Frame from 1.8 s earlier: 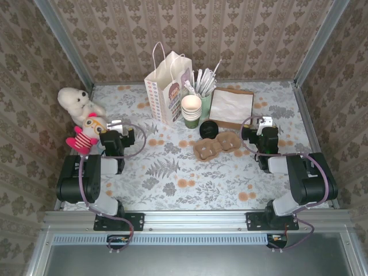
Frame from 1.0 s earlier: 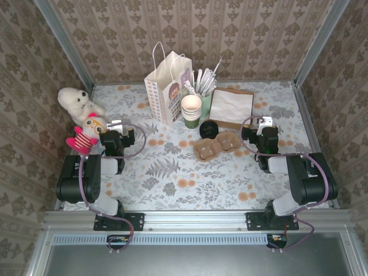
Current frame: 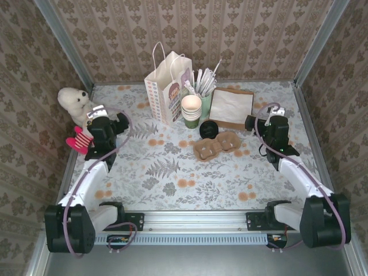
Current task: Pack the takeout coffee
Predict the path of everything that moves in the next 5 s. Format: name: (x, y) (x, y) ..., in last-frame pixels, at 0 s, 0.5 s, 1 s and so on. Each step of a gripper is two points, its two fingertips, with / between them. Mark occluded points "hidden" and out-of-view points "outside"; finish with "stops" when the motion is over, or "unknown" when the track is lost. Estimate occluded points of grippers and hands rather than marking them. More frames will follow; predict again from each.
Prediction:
green paper cup: (191, 107) (191, 107) (191, 107) (191, 107) (191, 107) (191, 107) (192, 104) (190, 108) (186, 118) (181, 140) (185, 147)
robot's left gripper: (98, 121)/(119, 114) (137, 134)/(155, 125) (152, 134)/(168, 126) (153, 133)/(169, 125) (149, 134)/(166, 127) (148, 134)/(165, 128) (148, 134)/(164, 127) (147, 136)/(162, 128) (140, 139)/(155, 129) (140, 142)/(156, 131) (145, 140)/(162, 130)
robot's right gripper: (251, 117)/(271, 121) (223, 108)/(239, 116) (199, 99)/(213, 103) (199, 103)/(206, 104) (199, 103)/(203, 104) (200, 104)/(202, 104) (201, 100)/(202, 100) (204, 90)/(204, 90) (195, 115)/(196, 115) (191, 137)/(192, 137) (194, 142)/(195, 142)

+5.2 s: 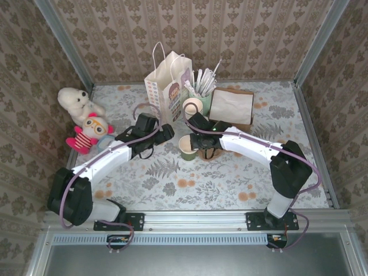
black plastic lid: hidden hidden hidden hidden (209, 129) (210, 128) (211, 126) (210, 125) (204, 118) (198, 112) (196, 112)
robot's left gripper: (152, 140)/(169, 132) (156, 138)/(175, 132) (157, 138)/(175, 132) (157, 137)/(175, 131) (158, 141)/(175, 133) (158, 142)/(175, 133) (159, 142)/(176, 134) (160, 139)/(178, 132) (166, 131)/(184, 127) (179, 116)/(194, 117) (187, 114)/(193, 114)
robot's right gripper: (198, 142)/(199, 142) (198, 143)/(201, 142) (197, 132)/(210, 132) (215, 127)/(226, 126) (214, 127)/(221, 126) (216, 126)/(219, 126) (216, 125)/(220, 125) (219, 124)/(220, 124) (218, 117)/(219, 116) (208, 108)/(210, 108) (206, 110)/(208, 109)

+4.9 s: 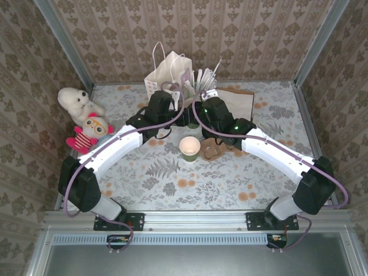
black plastic lid: (195, 112) (198, 114) (200, 114) (197, 109) (196, 106) (197, 104) (197, 100) (193, 103) (182, 120) (176, 129) (174, 130)
robot's left gripper: (185, 114)/(193, 114) (189, 115)/(191, 115) (191, 112)/(192, 113) (190, 104)/(190, 105) (189, 103)/(190, 104) (188, 101)/(189, 102) (187, 100)/(189, 102) (159, 100)/(172, 112) (144, 102)/(160, 108) (146, 117)/(161, 121) (158, 125)/(167, 129)
robot's right gripper: (206, 110)/(208, 109) (200, 110)/(221, 105) (203, 118)/(216, 110) (197, 110)/(207, 103) (196, 107)/(201, 102) (197, 107)/(200, 104) (197, 106)/(200, 103) (195, 104)/(197, 99) (180, 120)/(178, 117) (176, 127)/(174, 125) (174, 128)/(172, 127)

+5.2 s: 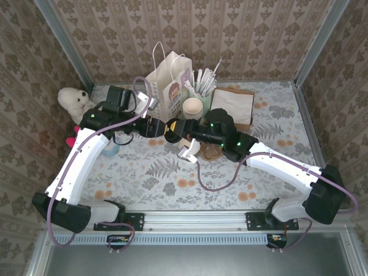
black plastic lid: (174, 131) (173, 131) (172, 131) (170, 130) (163, 127) (160, 127) (162, 129) (171, 134) (184, 140) (187, 142) (188, 144)
robot's left gripper: (159, 126)/(166, 129) (162, 127)/(167, 129) (164, 131)/(166, 132) (163, 127)/(163, 127) (154, 124)/(154, 124) (152, 127)/(152, 127) (153, 130)/(153, 130) (165, 140)/(165, 140) (177, 142)/(177, 142) (180, 142)/(180, 142) (181, 143)/(181, 143)
robot's right gripper: (174, 129)/(171, 127) (171, 129)/(169, 127) (170, 130)/(168, 128) (176, 132)/(163, 118) (174, 141)/(179, 117) (174, 120)/(194, 110) (182, 124)/(203, 124) (202, 130)/(219, 136) (203, 142)/(218, 147) (202, 142)/(216, 148) (201, 144)/(215, 149)

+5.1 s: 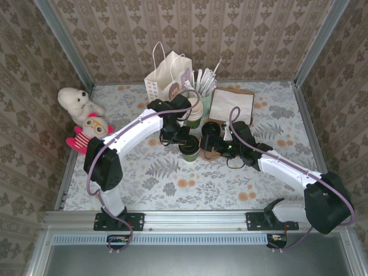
robot's right gripper: (200, 144)/(214, 149) (198, 146)/(211, 151) (195, 148)/(204, 152) (193, 148)/(201, 152) (200, 146)/(206, 150) (200, 146)/(206, 149) (202, 148)/(208, 151) (201, 149)/(207, 152) (201, 150)/(207, 153) (203, 143)/(209, 147) (200, 140)/(206, 144)

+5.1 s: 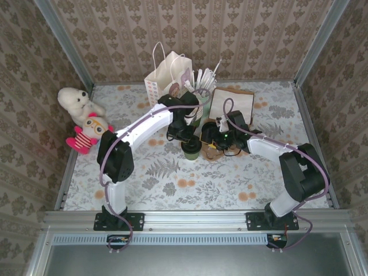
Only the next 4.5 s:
robot's right gripper: (200, 140)/(206, 144) (200, 139)/(207, 143) (197, 135)/(205, 139) (195, 135)/(204, 140) (194, 134)/(207, 139) (192, 148)/(205, 148) (190, 146)/(204, 146) (190, 148)/(204, 147) (196, 138)/(209, 142) (194, 141)/(208, 145)

